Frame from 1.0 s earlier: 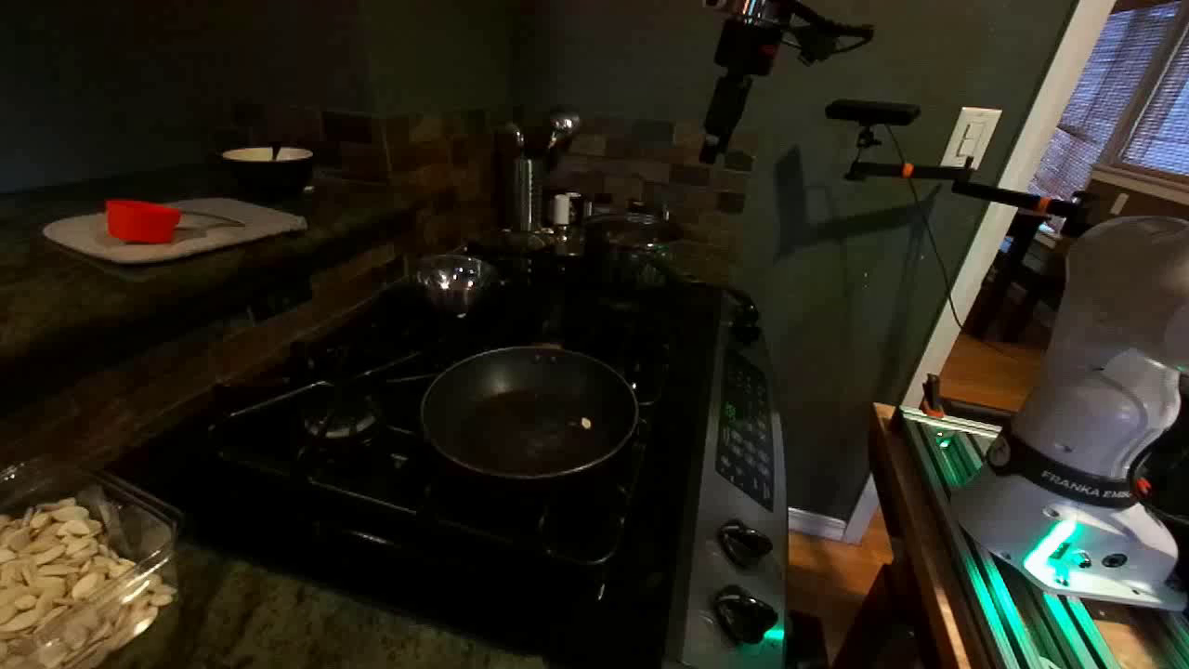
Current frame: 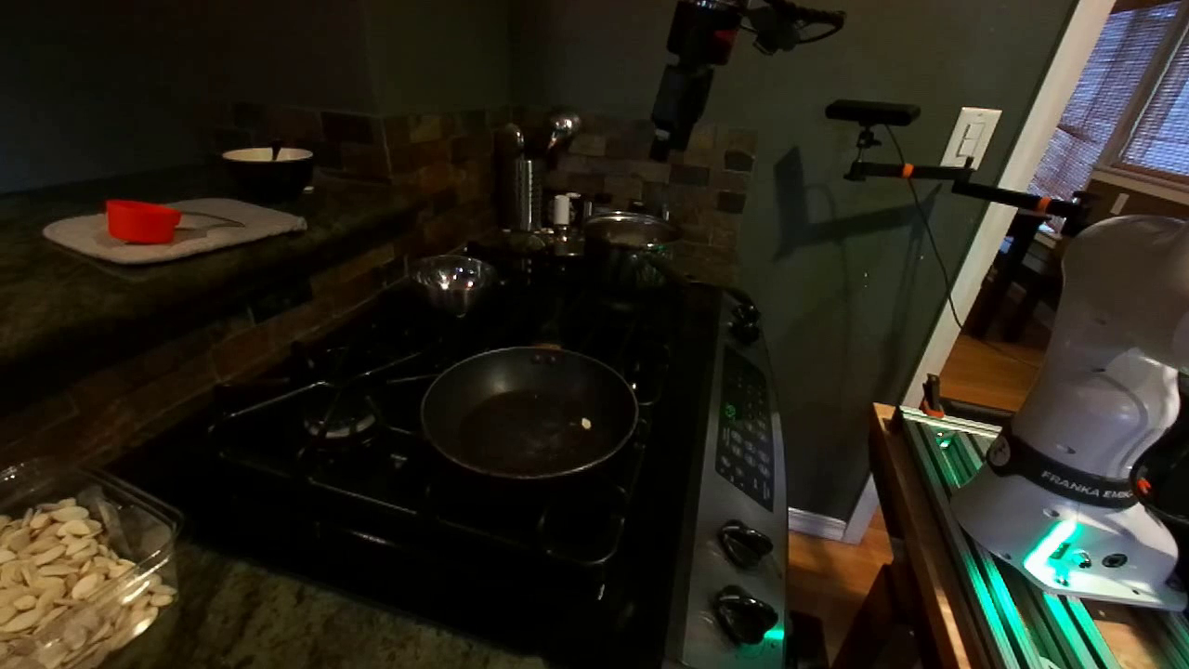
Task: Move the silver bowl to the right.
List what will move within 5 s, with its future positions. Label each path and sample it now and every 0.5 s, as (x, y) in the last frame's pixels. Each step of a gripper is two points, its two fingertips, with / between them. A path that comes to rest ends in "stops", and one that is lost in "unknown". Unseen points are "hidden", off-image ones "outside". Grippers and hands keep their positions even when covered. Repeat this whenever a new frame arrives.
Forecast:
silver bowl: (455, 284) (455, 284) (455, 284) (455, 284) (455, 284) (455, 282) (476, 262) (553, 208) (606, 175) (621, 176) (630, 174)
black robot gripper: (656, 160)/(676, 152) (569, 168)/(610, 175) (495, 188)/(548, 205) (477, 235)/(528, 248) (474, 261)/(518, 273) (481, 271)/(499, 277) (503, 250)/(510, 253) (571, 189)/(578, 190) (620, 154)/(627, 154) (642, 158)/(648, 158) (655, 161)/(661, 161)

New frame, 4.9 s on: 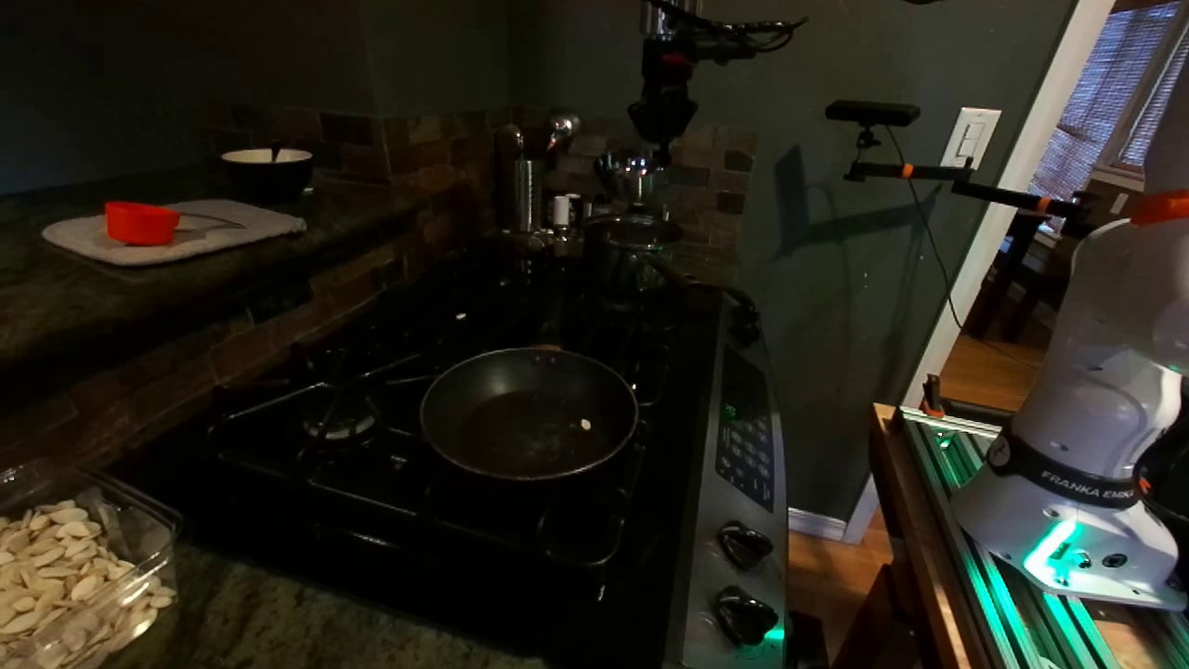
silver bowl: (632, 177) (626, 169) (621, 161) (622, 181) (627, 208) (630, 221) hidden hidden hidden hidden hidden
black robot gripper: (658, 162)/(663, 162) (649, 159)/(655, 160) (641, 157)/(646, 159) (641, 179)/(646, 181) (645, 205)/(651, 207) (648, 218)/(653, 220) (648, 226)/(654, 227) (648, 232)/(654, 234) (643, 232)/(661, 238) (657, 207)/(681, 211) (665, 191)/(693, 195)

